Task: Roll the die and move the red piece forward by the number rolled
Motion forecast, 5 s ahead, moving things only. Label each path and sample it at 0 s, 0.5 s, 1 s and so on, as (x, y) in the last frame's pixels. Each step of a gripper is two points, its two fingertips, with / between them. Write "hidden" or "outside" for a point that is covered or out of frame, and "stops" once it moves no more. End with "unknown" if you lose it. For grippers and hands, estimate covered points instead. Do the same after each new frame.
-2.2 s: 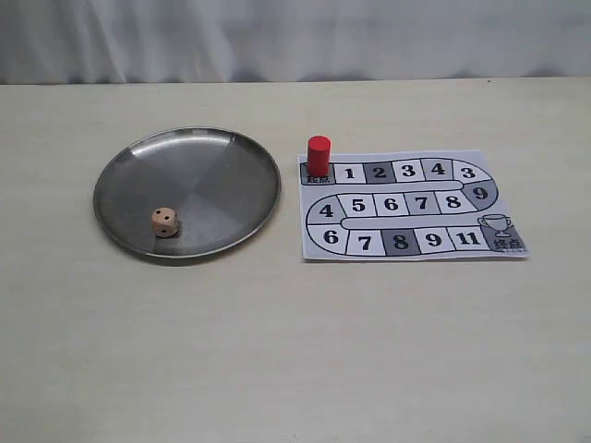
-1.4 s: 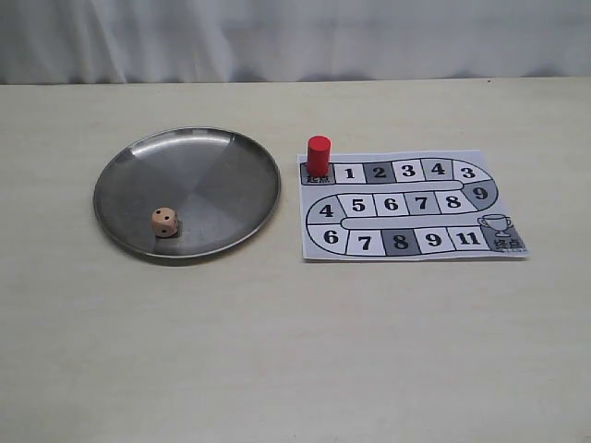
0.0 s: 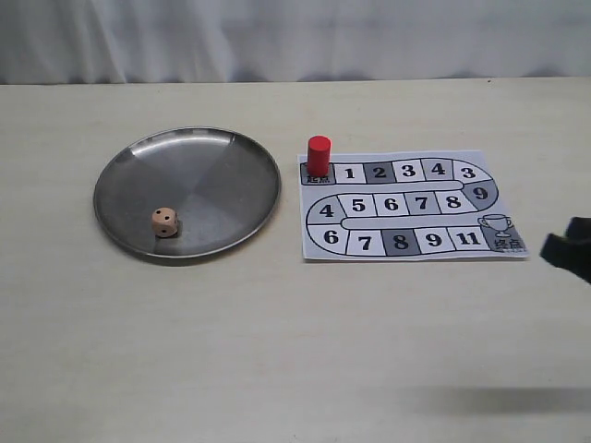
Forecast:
wooden die: (164, 222) (164, 222) hidden hidden (284, 108) (394, 167) (387, 202) (367, 219) stops
robot's right gripper: (570, 228)/(574, 229) (292, 230)/(337, 216) (157, 225)/(208, 199) (154, 231)/(183, 214) (282, 101)/(315, 88) (382, 172)/(412, 170) (373, 167)/(428, 160) (425, 73)/(429, 72) (428, 170)/(432, 170) (386, 242)/(388, 241) (384, 239)/(387, 237)

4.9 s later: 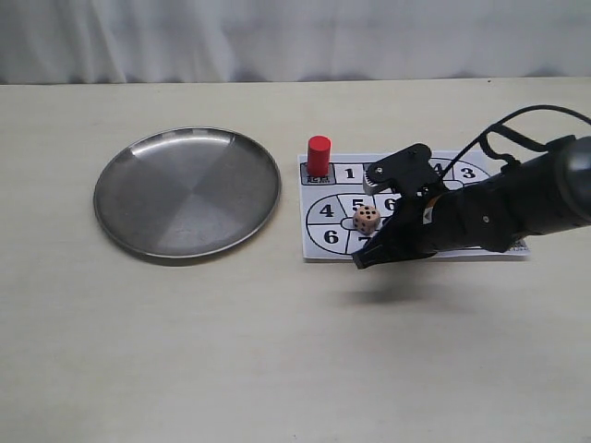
red cylinder game piece: (319, 156) (319, 156) (319, 156) (319, 156) (318, 156) (317, 157) (322, 158) (337, 158) (353, 159) (351, 159) (355, 146)
robot's right gripper: (384, 239)/(387, 237) (384, 238)/(387, 237) (390, 147)/(393, 146) (327, 103)/(378, 91) (288, 138)/(340, 123) (302, 154)/(325, 146) (302, 155)/(326, 147) (339, 95)/(365, 89) (343, 156)/(367, 150) (338, 155)/(362, 150) (348, 106)/(375, 100)

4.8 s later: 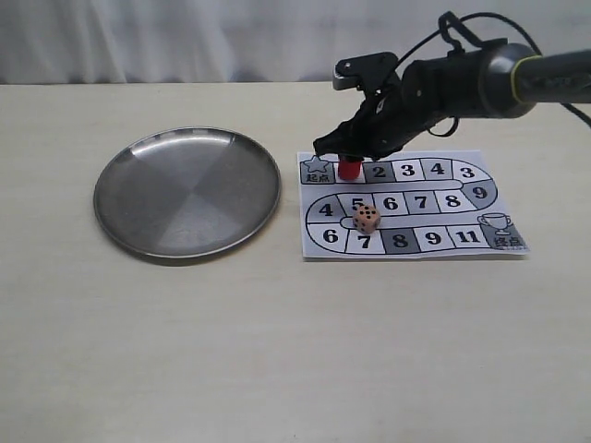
red cylinder game piece: (350, 160) (363, 126) (372, 126) (374, 158) (376, 159) (405, 150) (417, 158) (415, 157) (424, 127) (439, 131) (442, 153)
robot's right gripper: (340, 151)/(365, 145) (362, 66)/(391, 59) (364, 131)/(389, 124) (364, 156)/(388, 149) (365, 156)/(389, 149) (417, 79)/(446, 74) (406, 152)/(432, 149) (403, 151)/(429, 148) (409, 137)/(436, 135) (437, 100)/(466, 97) (429, 154)/(455, 151)

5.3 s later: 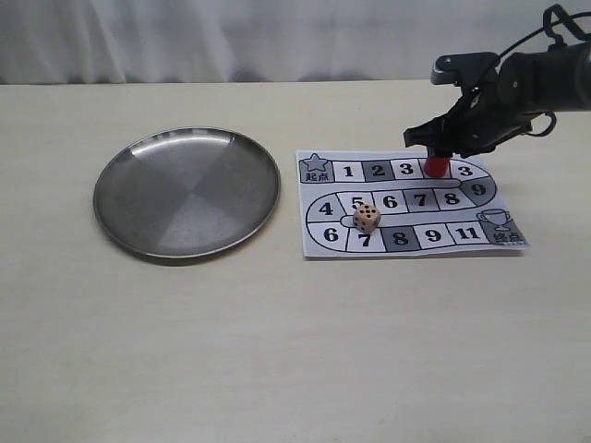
red cylinder game piece: (440, 158) (462, 109) (477, 136) (470, 155) stops
robot's right gripper: (429, 153)/(455, 151) (447, 109)/(476, 106) (477, 112)/(507, 110) (457, 151)/(484, 151) (459, 154)/(486, 153) (481, 89)/(515, 88) outside outside outside outside outside

